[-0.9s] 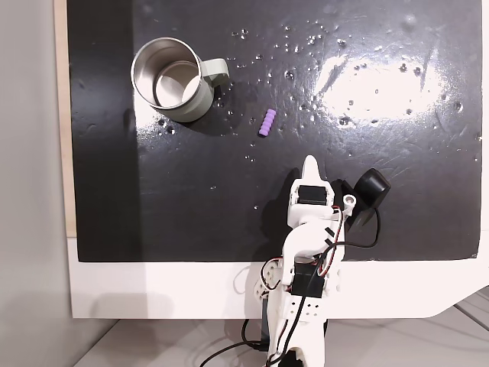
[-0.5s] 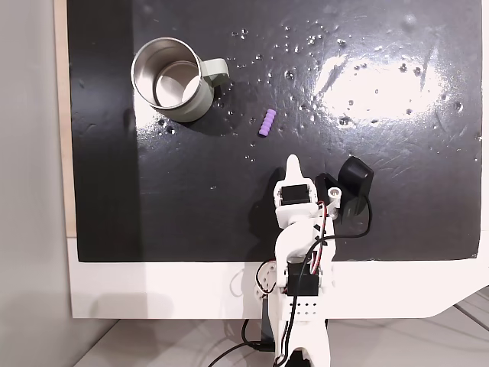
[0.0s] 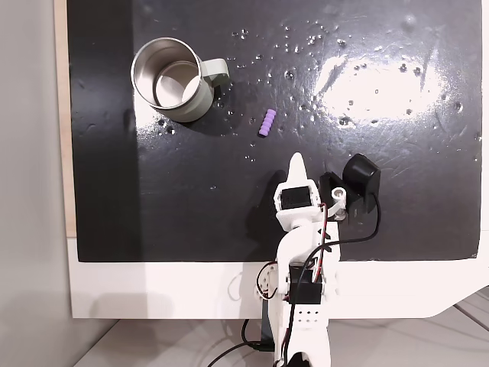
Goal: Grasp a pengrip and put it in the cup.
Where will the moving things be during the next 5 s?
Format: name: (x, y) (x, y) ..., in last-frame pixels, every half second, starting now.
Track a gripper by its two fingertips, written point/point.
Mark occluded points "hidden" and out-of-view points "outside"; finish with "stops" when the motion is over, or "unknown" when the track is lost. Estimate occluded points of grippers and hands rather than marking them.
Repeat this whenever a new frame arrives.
gripper: (303, 156)/(303, 156) (306, 151)/(306, 151) (314, 128)/(314, 128) (305, 116)/(295, 105) (289, 118)/(269, 101) (280, 125)/(260, 110) (273, 126)/(272, 125) (269, 117)/(269, 117) (239, 95)/(239, 94) (210, 70)/(210, 69) (183, 69)/(183, 69)

